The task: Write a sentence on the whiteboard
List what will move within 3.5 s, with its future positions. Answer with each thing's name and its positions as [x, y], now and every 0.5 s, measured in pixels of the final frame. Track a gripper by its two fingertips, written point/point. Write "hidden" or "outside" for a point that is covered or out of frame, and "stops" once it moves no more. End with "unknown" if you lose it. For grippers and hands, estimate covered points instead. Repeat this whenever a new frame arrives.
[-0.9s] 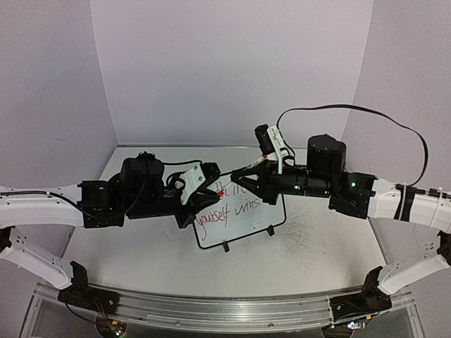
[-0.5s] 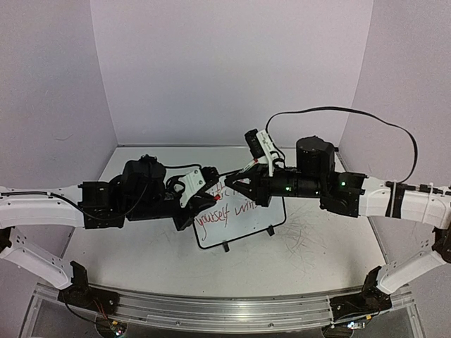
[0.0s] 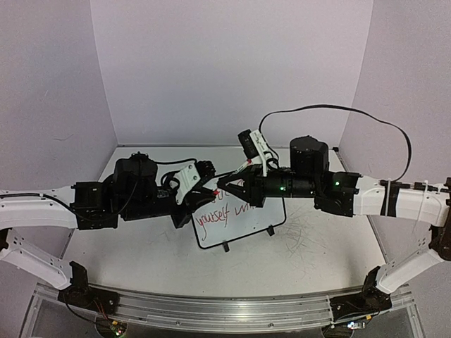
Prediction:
white marker pen: [233, 175] [224, 176] [220, 166] [161, 135] hidden hidden [155, 219] [155, 219]
red marker cap: [215, 194] hidden [206, 185] [159, 156] [151, 204] [148, 235] [152, 234] [152, 234]
robot's left gripper: [211, 193]/[213, 196] [201, 194]/[203, 196] [203, 186]/[205, 188] [159, 160]/[161, 161] [144, 227]/[146, 227] [135, 225]/[150, 225] [100, 84]/[126, 76] [80, 66]/[106, 61]
robot's right gripper: [219, 184]/[221, 182] [203, 187]/[205, 186] [209, 180]/[216, 177] [261, 130]/[284, 125] [269, 139]/[295, 132] [282, 142]/[310, 135] [354, 85]/[382, 91] [362, 81]/[391, 89]

